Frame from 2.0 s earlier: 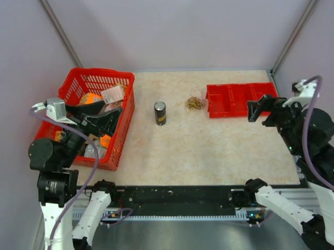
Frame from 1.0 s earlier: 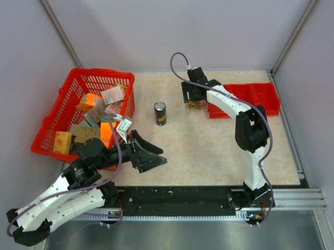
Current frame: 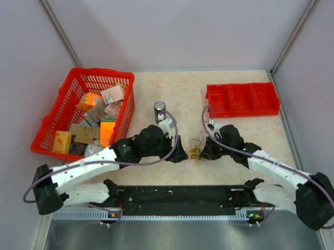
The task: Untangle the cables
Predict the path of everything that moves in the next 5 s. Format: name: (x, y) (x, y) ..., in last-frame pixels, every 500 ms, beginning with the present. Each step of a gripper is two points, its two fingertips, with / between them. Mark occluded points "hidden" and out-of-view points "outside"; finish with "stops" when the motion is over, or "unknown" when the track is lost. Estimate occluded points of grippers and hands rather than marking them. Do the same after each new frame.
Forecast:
yellow cable: (196, 154) (195, 160) (196, 162) (194, 159) (178, 163) (176, 164) (174, 164) (172, 162) (164, 157) (156, 154) (156, 154)
thin pink cable: (200, 133) (202, 136) (203, 134) (201, 132) (191, 137) (188, 141) (188, 141) (186, 143) (184, 143) (177, 146) (176, 148)
thin pink cable: (197, 151) (197, 157) (197, 160) (196, 156) (181, 159) (179, 160) (178, 160) (176, 158) (169, 155) (162, 154) (163, 154)
dark brown cable: (196, 151) (197, 158) (199, 162) (196, 159) (181, 163) (179, 164) (177, 164) (175, 163) (167, 159) (158, 155) (159, 155)
dark brown cable: (195, 149) (195, 156) (197, 160) (194, 156) (179, 161) (177, 161) (175, 162) (173, 160) (165, 156) (157, 152) (157, 152)
robot's left gripper: (177, 153)/(187, 157) (181, 153)/(194, 158) (184, 155)/(197, 158) (187, 159)/(187, 159) (172, 163)/(172, 163) (169, 165)/(169, 165) (168, 164)/(168, 164) (169, 163)/(169, 163) (162, 159)/(162, 159) (149, 150)/(149, 150) (151, 152)/(151, 152)
robot's right gripper: (200, 155)/(200, 155) (199, 159)/(204, 158) (205, 145)/(215, 149) (200, 133)/(208, 136) (201, 123)/(207, 124) (195, 133)/(199, 133) (198, 137)/(203, 137) (194, 137)/(197, 136) (198, 132)/(198, 132) (228, 112)/(229, 112) (180, 141)/(186, 143)

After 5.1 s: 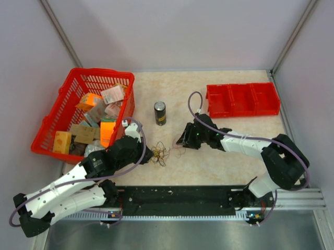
yellow cable: (157, 154) (156, 155) (153, 156) (152, 154) (158, 155) (162, 158) (166, 162) (166, 163) (165, 163) (165, 161) (161, 158)
thin pink cable: (176, 148) (177, 144) (177, 140) (201, 127) (215, 126) (236, 115) (257, 104) (262, 102) stops
thin pink cable: (163, 154) (166, 155) (168, 155) (165, 152) (170, 151) (175, 156) (179, 160) (179, 161) (177, 163) (178, 161) (207, 146)
dark brown cable: (160, 155) (159, 157) (157, 158) (156, 155) (161, 156) (165, 159) (169, 162) (169, 163) (168, 163) (168, 161) (164, 160)
dark brown cable: (158, 152) (158, 153) (156, 154) (155, 152) (160, 152) (163, 156) (167, 160) (167, 160) (167, 161) (166, 159) (160, 157)
robot's left gripper: (153, 153)/(153, 153) (155, 156)/(155, 156) (152, 156)/(152, 156) (134, 150)/(134, 150) (155, 154)/(155, 154) (163, 161)/(163, 161) (163, 161)/(163, 161) (162, 159)/(162, 159) (161, 161)/(161, 161) (160, 161)/(160, 161) (148, 154)/(148, 154)
robot's right gripper: (177, 143)/(182, 145) (174, 144)/(177, 146) (177, 141)/(177, 141) (220, 123)/(220, 123) (215, 127)/(215, 127) (260, 92)/(260, 92) (257, 88)/(265, 95) (195, 149)/(204, 148) (180, 164)/(185, 160) (177, 158)/(177, 158) (224, 133)/(224, 133)

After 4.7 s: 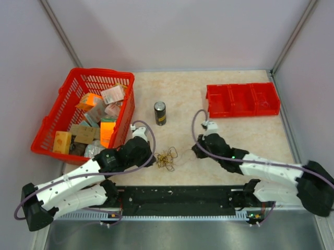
yellow cable: (165, 159) (159, 158) (150, 157) (151, 157) (152, 158) (153, 159) (153, 159) (154, 160) (162, 162) (171, 164) (175, 151)
thin pink cable: (181, 159) (225, 137) (264, 115) (245, 128) (245, 109) (249, 80) (243, 91) (242, 100) stops
dark brown cable: (168, 160) (161, 160) (152, 160) (155, 161) (156, 161) (157, 162) (157, 162) (157, 162) (165, 163) (173, 164) (183, 155)
dark brown cable: (166, 158) (156, 157) (146, 156) (150, 158) (152, 159) (153, 160) (153, 160) (155, 161) (162, 161) (170, 162) (169, 150)
robot's left gripper: (154, 159)/(154, 159) (145, 154)/(145, 154) (138, 154)/(138, 154) (145, 157)/(145, 157) (152, 162)/(152, 162) (152, 161)/(152, 161) (152, 161)/(152, 161) (153, 163)/(153, 163) (163, 160)/(163, 160) (168, 163)/(168, 163) (153, 145)/(153, 145)
robot's right gripper: (192, 147)/(192, 147) (251, 123)/(251, 123) (307, 120)/(307, 120) (264, 105)/(264, 105) (271, 70)/(271, 70) (267, 64)/(267, 64) (257, 80)/(257, 80) (239, 96)/(250, 99) (190, 153)/(199, 150) (173, 168)/(177, 165) (190, 154)/(190, 154)

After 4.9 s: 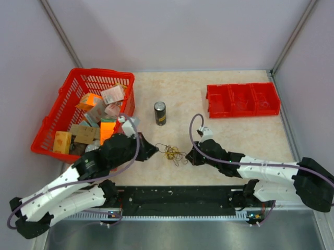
yellow cable: (172, 153) (201, 140) (154, 159) (132, 172) (140, 180) stops
dark brown cable: (179, 157) (207, 142) (217, 146) (225, 128) (231, 86) (223, 93) (222, 100) (222, 104) stops
dark brown cable: (170, 152) (164, 135) (144, 134) (141, 141) (159, 154) (160, 155) (160, 155) (160, 156) (160, 157) stops
robot's left gripper: (157, 149)/(157, 149) (118, 131)/(118, 131) (97, 123)/(97, 123) (116, 109)/(116, 109) (153, 140)/(153, 140) (155, 143)/(155, 143) (156, 144)/(156, 144) (156, 144)/(156, 144) (158, 145)/(158, 145) stops
robot's right gripper: (186, 156)/(186, 156) (238, 141)/(238, 141) (241, 143)/(241, 143) (230, 134)/(230, 134) (237, 78)/(237, 78) (228, 81)/(228, 81) (214, 88)/(214, 88) (221, 95)/(228, 97) (228, 101)/(238, 104) (239, 98)/(248, 102) (241, 100)/(241, 100)

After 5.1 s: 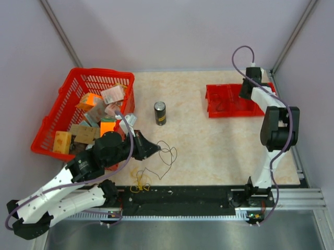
thin pink cable: (241, 101) (258, 86) (265, 91) (264, 97) (264, 101) hidden hidden hidden hidden (262, 102) hidden
robot's left gripper: (160, 147)/(160, 147) (160, 148)/(160, 148) (159, 149)/(159, 149) (163, 151)/(163, 151) (155, 151)/(155, 151) (151, 149)/(151, 149) (153, 147)/(153, 147) (156, 148)/(156, 148) (157, 147)/(157, 147) (159, 147)/(159, 147) (161, 147)/(161, 147)
robot's right gripper: (243, 97)/(243, 97) (271, 63)/(271, 63) (286, 57)/(286, 57) (273, 82)/(274, 82) (258, 89)/(268, 94) (231, 106)/(237, 113) (226, 101)/(231, 108) (227, 95)/(230, 99) (218, 93)/(219, 93) (228, 99)/(235, 104) (231, 99)/(237, 104)

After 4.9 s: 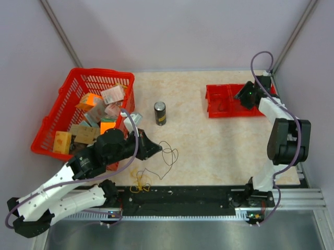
yellow cable: (140, 180) (140, 180) (140, 180) (140, 180) (140, 180) (140, 180) (140, 180) (147, 178) (156, 178) (162, 178) (157, 162)
dark brown cable: (163, 159) (164, 159) (166, 159) (166, 154) (166, 155) (167, 156) (170, 160) (186, 157) (200, 155) (205, 155) (204, 150)
robot's left gripper: (161, 147)/(161, 147) (162, 147)/(162, 147) (165, 147)/(165, 147) (165, 140)/(165, 140) (168, 139)/(168, 139) (170, 141)/(170, 141) (171, 143)/(174, 144) (154, 148)/(170, 150) (150, 169)/(167, 172) (149, 171)/(166, 173) (152, 167)/(152, 167)
robot's right gripper: (234, 98)/(240, 103) (232, 97)/(233, 98) (223, 92)/(223, 92) (216, 97)/(225, 101) (188, 139)/(195, 130) (177, 154)/(183, 141) (180, 143)/(180, 143) (206, 140)/(206, 140) (222, 139)/(222, 139) (226, 141)/(226, 141) (230, 141)/(230, 141)

